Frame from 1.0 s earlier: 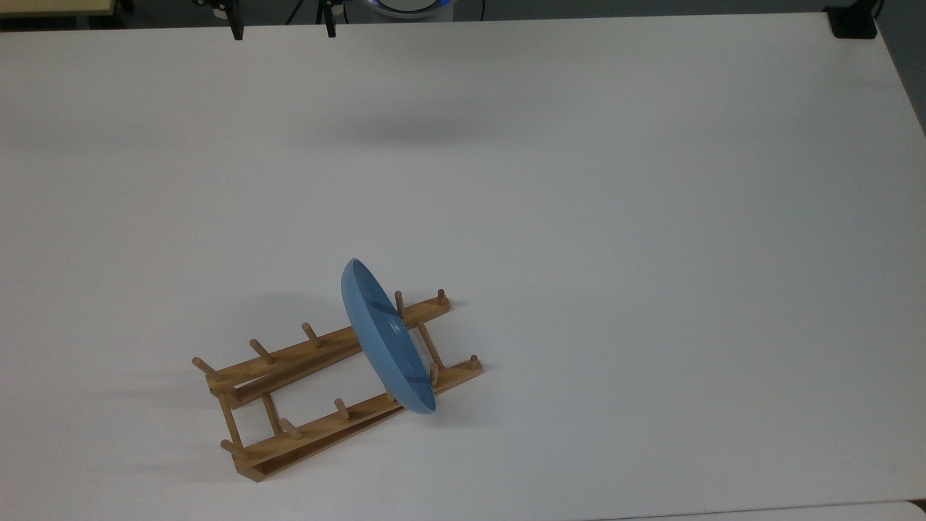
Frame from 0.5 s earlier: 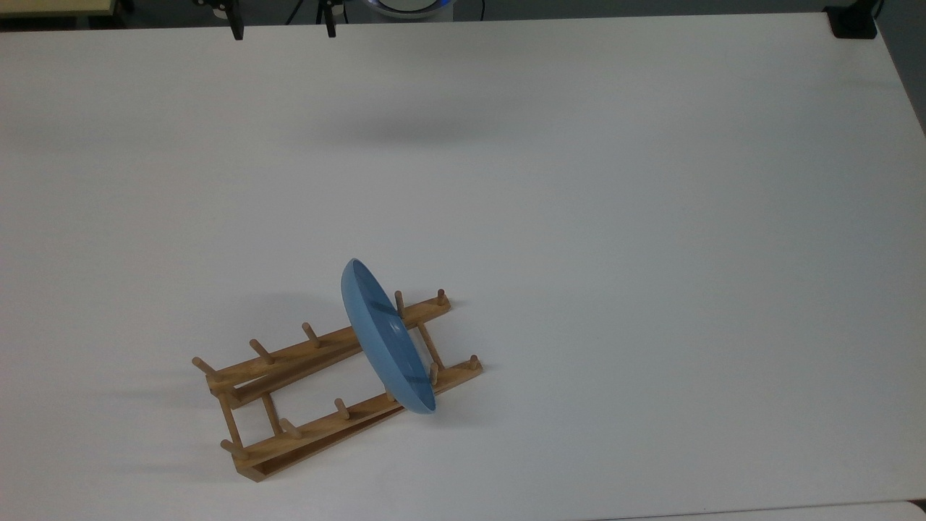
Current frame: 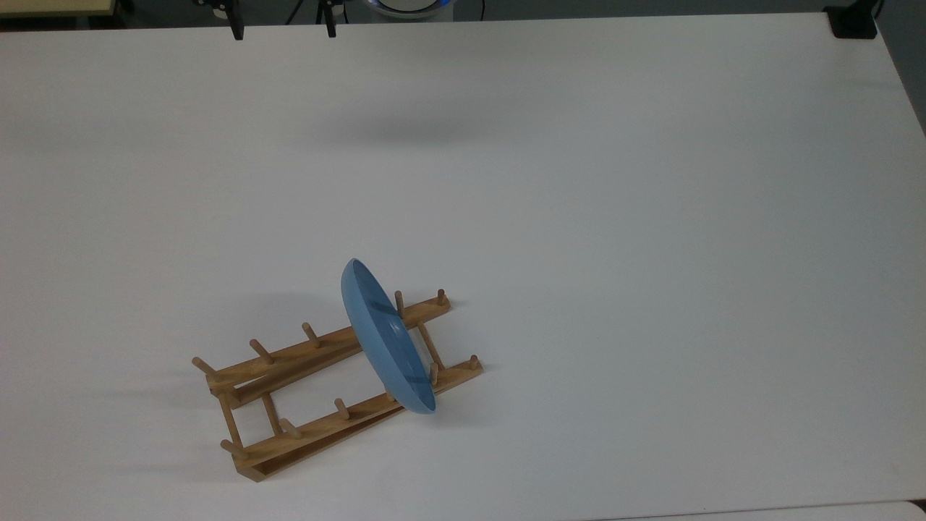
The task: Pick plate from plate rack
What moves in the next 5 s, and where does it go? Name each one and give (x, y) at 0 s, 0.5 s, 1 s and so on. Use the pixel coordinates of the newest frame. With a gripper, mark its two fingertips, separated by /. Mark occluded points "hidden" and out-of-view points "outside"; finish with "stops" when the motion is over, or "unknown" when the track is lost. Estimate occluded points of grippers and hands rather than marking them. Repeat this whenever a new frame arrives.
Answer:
blue plate: (388, 336) (388, 336) (388, 336) (388, 336) (388, 336) (388, 336) (388, 336) (388, 336) (388, 336) (391, 360) (394, 350)
wooden plate rack: (340, 385) (340, 385) (340, 385) (340, 385) (340, 385) (340, 385) (340, 385) (340, 385) (340, 385) (349, 409) (351, 407)
gripper: (245, 36)/(330, 35) (250, 37)/(334, 35) (247, 42)/(332, 32) (201, 71)/(295, 70) (226, 153)/(318, 161) (282, 243)/(360, 257) (288, 269)/(361, 289) (315, 280)/(372, 296) (333, 289)/(362, 297) (340, 295)/(348, 297) (333, 290)/(341, 293)

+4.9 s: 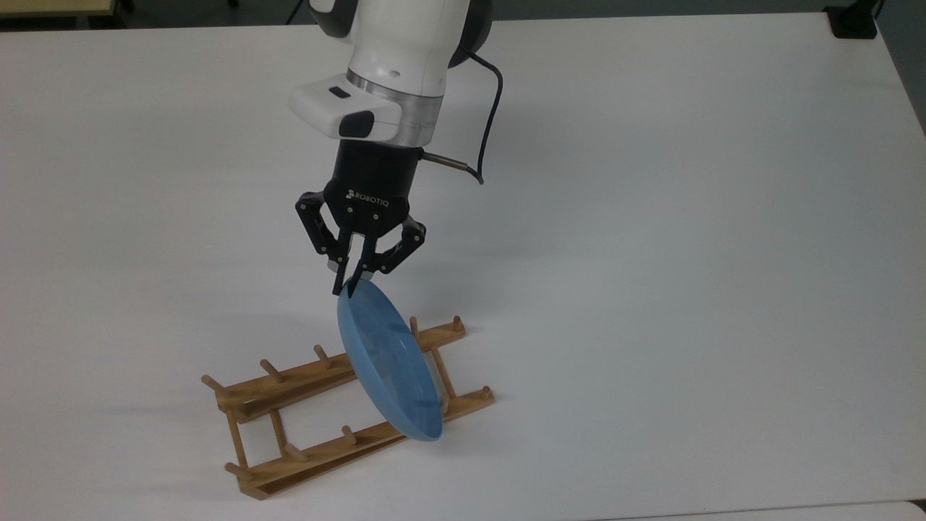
blue plate: (391, 359) (408, 319) (400, 261) (382, 121) (348, 116) (334, 145) (331, 169) stops
gripper: (337, 294)/(346, 296) (326, 265)/(332, 267) (318, 216)/(324, 218) (299, 95)/(305, 94) (266, 110)/(271, 108) (259, 163)/(263, 162) (263, 187)/(267, 186) (239, 194)/(274, 184) (204, 152)/(272, 147) (254, 60)/(328, 68) (280, 35)/(359, 41)

